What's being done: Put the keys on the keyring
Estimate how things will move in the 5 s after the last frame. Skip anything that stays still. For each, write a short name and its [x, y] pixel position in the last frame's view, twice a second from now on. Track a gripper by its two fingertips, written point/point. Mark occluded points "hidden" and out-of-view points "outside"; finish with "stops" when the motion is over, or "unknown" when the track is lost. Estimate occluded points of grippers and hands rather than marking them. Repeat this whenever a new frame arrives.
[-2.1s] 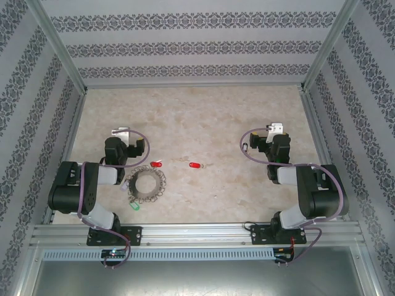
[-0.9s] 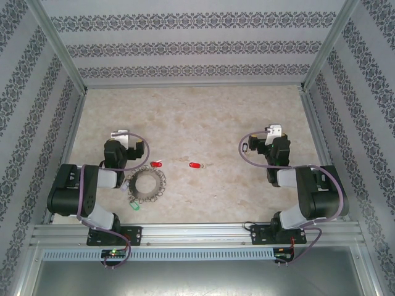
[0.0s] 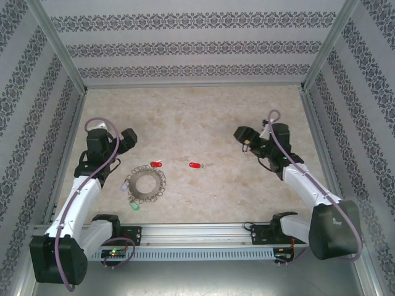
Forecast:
metal keyring disc with tags: [146, 184] [146, 184] [146, 184] [151, 183] [160, 183] [164, 182] stops
robot's left gripper: [113, 143]/[131, 133] [146, 174]/[160, 168] [152, 185]/[167, 178] [153, 186]/[167, 179] [168, 182]/[180, 177] [158, 168]/[171, 163] [150, 169]/[164, 164] stops
robot's right gripper: [235, 132]/[246, 142] [198, 157]/[209, 160] [194, 159]/[206, 162] [197, 163]/[209, 165] [203, 172]/[211, 169] [190, 181]/[193, 176] [187, 183]/[188, 178] [185, 183]/[186, 178] [183, 182]/[184, 178] [183, 182]/[184, 181] [186, 185]/[186, 183]

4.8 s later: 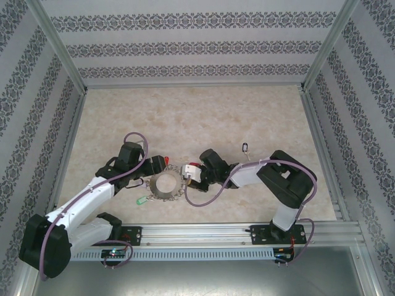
metal keyring disc with tags: [166, 183] [165, 183] [165, 183] [165, 183] [165, 183] [165, 183] [165, 183] [165, 183] [165, 183] [167, 181] [179, 173]
robot's left gripper: [147, 167]/[163, 163] [144, 169]/[160, 165] [143, 168]/[159, 165] [143, 168]/[159, 165] [142, 168]/[159, 165] [142, 168]/[158, 165] [141, 168]/[158, 164] [141, 168]/[158, 164] [141, 168]/[158, 164] [141, 166]/[158, 163] [140, 150]/[157, 151]
robot's right gripper: [187, 184]/[187, 182] [186, 185]/[187, 182] [187, 186]/[187, 183] [188, 186]/[189, 183] [188, 185]/[189, 181] [185, 179]/[186, 176] [188, 183]/[189, 178] [187, 185]/[188, 180] [184, 183]/[185, 178] [184, 180]/[184, 180] [191, 163]/[191, 163]

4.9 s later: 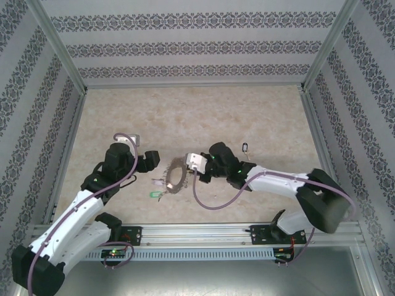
metal keyring disc with tags: [177, 175] [191, 166] [194, 166] [194, 166] [189, 158] [214, 154] [232, 154] [239, 159] [242, 160] [242, 156] [241, 155]
robot's left gripper: [140, 155]/[157, 154] [153, 142]/[166, 152] [165, 142]/[174, 153] [174, 144]/[180, 157] [171, 136]/[178, 149] [172, 136]/[181, 142] [191, 155]/[200, 159] [198, 163]/[204, 170] [200, 161]/[201, 171] [204, 162]/[203, 170] [203, 164]/[202, 171]
robot's right gripper: [188, 168]/[188, 168] [192, 156]/[192, 156] [191, 155]/[191, 154] [190, 157]/[190, 157] [194, 153]/[194, 153] [219, 149]/[219, 149] [239, 147]/[239, 147] [246, 148]/[246, 148] [250, 147]/[251, 147] stops

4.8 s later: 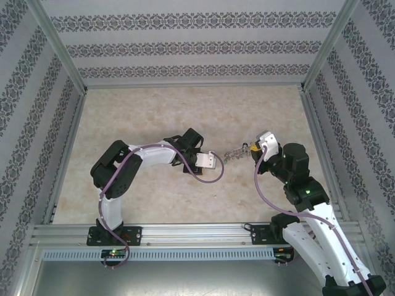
metal keyring disc with tags: [239, 153] [242, 157] [244, 160] [242, 161] [239, 161] [238, 161] [238, 161] [238, 160] [238, 160] [237, 160] [232, 161]
key with red tag: hidden hidden hidden hidden hidden [183, 180] [184, 180] [185, 180] [185, 180] [185, 180] [183, 161]
robot's left gripper: [203, 163]/[202, 172] [203, 165]/[202, 170] [201, 163]/[201, 163] [198, 153]/[199, 154] [179, 171]/[179, 171] [186, 175]/[187, 175] [186, 174]/[188, 175] [186, 175]/[187, 175] [186, 175]/[187, 175] [187, 176]/[187, 176] [185, 166]/[185, 166]
robot's right gripper: [252, 147]/[253, 147] [252, 148]/[252, 148] [252, 148]/[252, 148] [250, 148]/[250, 148] [247, 148]/[247, 148] [246, 148]/[246, 148] [246, 148]/[246, 148] [246, 148]/[246, 148] [246, 148]/[246, 148] [246, 148]/[246, 148] [242, 150]/[242, 150]

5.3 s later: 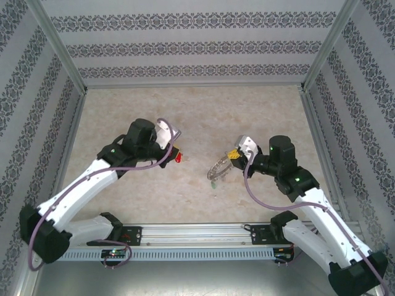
metal keyring disc with tags: [222, 166] [204, 170] [195, 171] [191, 170] [189, 169] [189, 169] [189, 168] [188, 167] [188, 166] [190, 166] [192, 165]
robot's left gripper: [179, 150]/[179, 151] [177, 156]/[178, 156] [184, 160]/[184, 160] [186, 156]/[186, 157] [187, 157]/[188, 158] [187, 157]/[188, 157] [188, 156]/[188, 157] [185, 153]/[185, 154] [186, 154]/[186, 154] [189, 152]/[190, 153] [188, 151]/[189, 153]
robot's right gripper: [228, 156]/[229, 156] [206, 159]/[206, 158] [197, 158]/[197, 158] [193, 157]/[193, 157] [193, 157]/[193, 157] [192, 157]/[192, 157] [192, 157]/[192, 157] [191, 155]/[191, 155] [192, 155]/[192, 155] stops

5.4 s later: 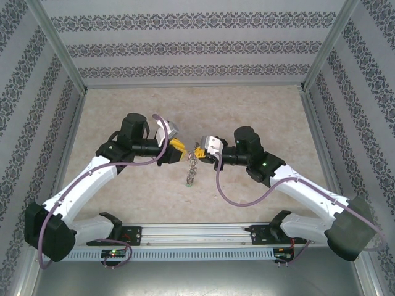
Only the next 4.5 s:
metal keyring disc with tags: [193, 165] [191, 168] [191, 168] [190, 168] [190, 167] [189, 166] [186, 165] [179, 172] [175, 177] [174, 179]
key with red tag: [187, 155] [188, 160] [188, 160] [187, 160] [187, 159] [186, 158] [181, 159] [174, 165] stops
robot's left gripper: [184, 148]/[187, 153] [186, 146]/[188, 154] [190, 147]/[190, 155] [189, 152]/[189, 159] [189, 152]/[189, 157] [189, 153]/[189, 154] [184, 155]/[184, 155] [176, 161]/[176, 162] [169, 166]/[169, 166] [167, 168]/[167, 168]
robot's right gripper: [195, 154]/[195, 153] [193, 156]/[193, 156] [192, 156]/[192, 156] [192, 155]/[192, 155] [191, 155]/[191, 155] [192, 154]/[192, 153] [194, 154]/[194, 148] [191, 155]/[191, 150] [190, 158]/[191, 153] [184, 161]/[185, 157]

